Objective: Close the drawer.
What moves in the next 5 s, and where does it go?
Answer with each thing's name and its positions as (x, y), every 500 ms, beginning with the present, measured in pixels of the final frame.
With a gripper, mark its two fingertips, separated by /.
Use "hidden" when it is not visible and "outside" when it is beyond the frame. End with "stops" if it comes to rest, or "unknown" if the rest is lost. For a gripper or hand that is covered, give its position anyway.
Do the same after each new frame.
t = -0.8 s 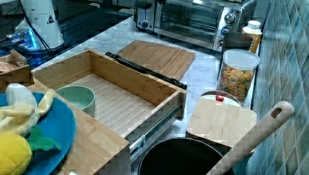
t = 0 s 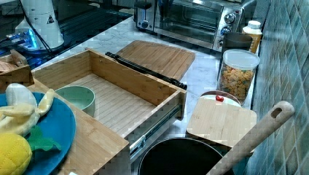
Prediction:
wooden drawer with black handle: (107, 99) (107, 99) (107, 99) (107, 99) (107, 99) (104, 101) (89, 110) (73, 120) (61, 127) (53, 133) (45, 138)
black robot gripper: outside outside (163, 55)/(166, 56) (161, 69)/(164, 70) (160, 73)/(163, 75) (156, 78)/(159, 80) (141, 85)/(144, 86) (126, 92)/(129, 93) (113, 98)/(116, 99) (104, 102)/(108, 104) (96, 107)/(99, 109)

